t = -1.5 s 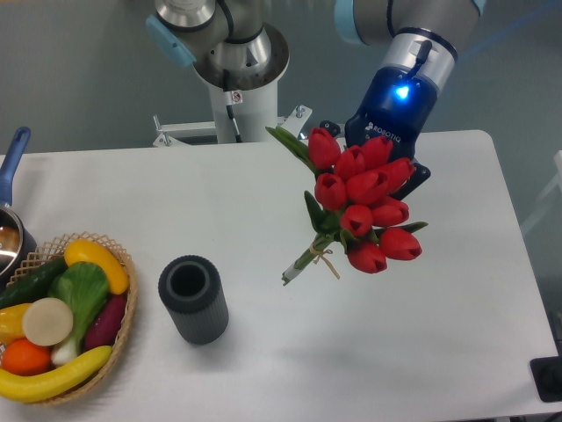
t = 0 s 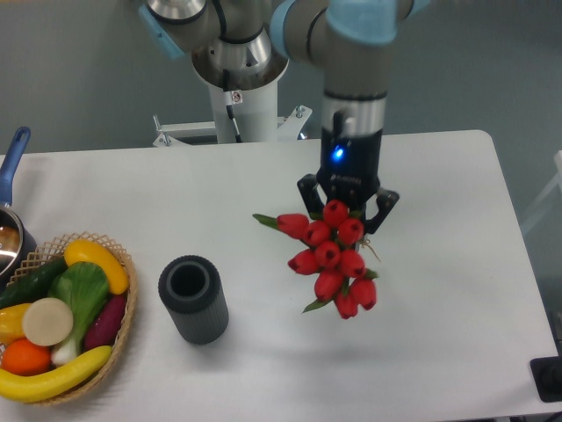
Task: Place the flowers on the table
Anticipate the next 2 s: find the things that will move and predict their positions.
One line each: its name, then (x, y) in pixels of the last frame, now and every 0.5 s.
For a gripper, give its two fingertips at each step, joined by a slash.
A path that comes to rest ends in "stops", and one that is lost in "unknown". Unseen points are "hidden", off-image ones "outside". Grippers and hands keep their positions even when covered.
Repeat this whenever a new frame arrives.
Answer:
red tulip bouquet: (331, 256) (322, 261) (326, 267) (321, 275) (320, 277)
gripper: (353, 254)/(329, 248) (347, 247)/(329, 238) (348, 261)/(333, 251) (351, 273)/(322, 251) (359, 276)/(321, 250)

